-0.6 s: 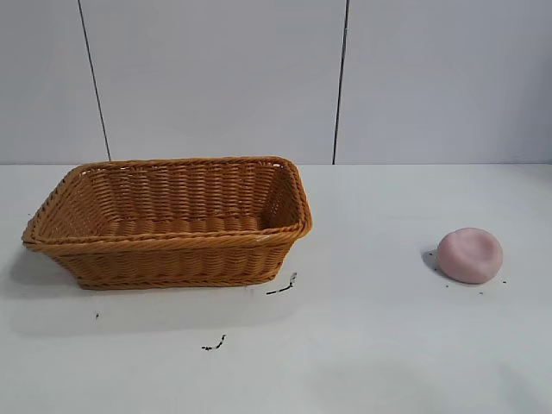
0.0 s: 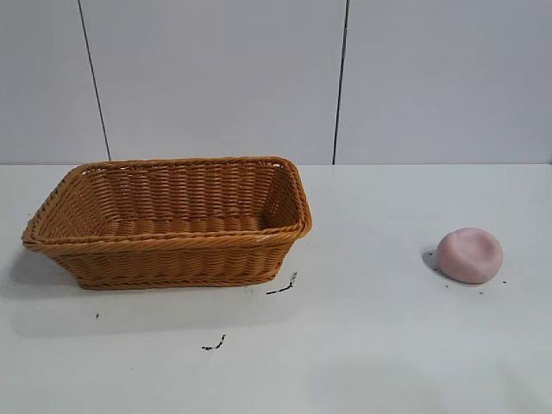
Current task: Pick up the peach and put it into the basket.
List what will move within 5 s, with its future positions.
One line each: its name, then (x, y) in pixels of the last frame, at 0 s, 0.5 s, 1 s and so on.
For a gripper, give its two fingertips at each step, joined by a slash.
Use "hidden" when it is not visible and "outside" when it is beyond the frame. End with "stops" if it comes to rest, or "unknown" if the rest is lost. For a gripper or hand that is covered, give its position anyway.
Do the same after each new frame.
pink peach: (469, 255) (469, 255) (469, 255) (469, 255) (469, 255) (458, 243) (403, 179) (348, 116) (260, 98) (197, 205) (194, 229)
black robot gripper: outside outside (502, 148)/(550, 145) (446, 197)/(536, 193) (427, 262)/(510, 257) (415, 259)/(493, 254) (373, 193)/(431, 185) (331, 128)/(369, 116) (251, 110)/(275, 94) (186, 213)/(212, 195) (159, 193)/(233, 168)

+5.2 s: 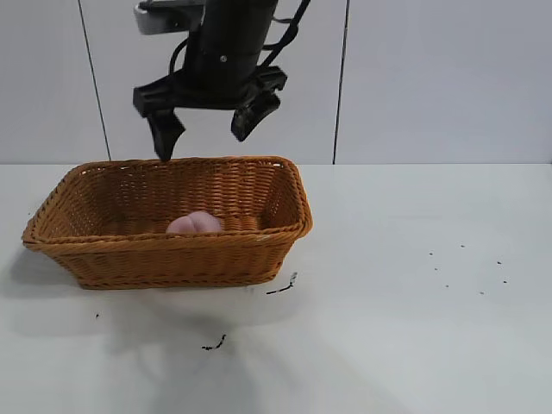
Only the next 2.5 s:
black robot gripper: (165, 161)/(240, 141) (340, 122)/(408, 117) (419, 123)/(494, 122) outside outside outside

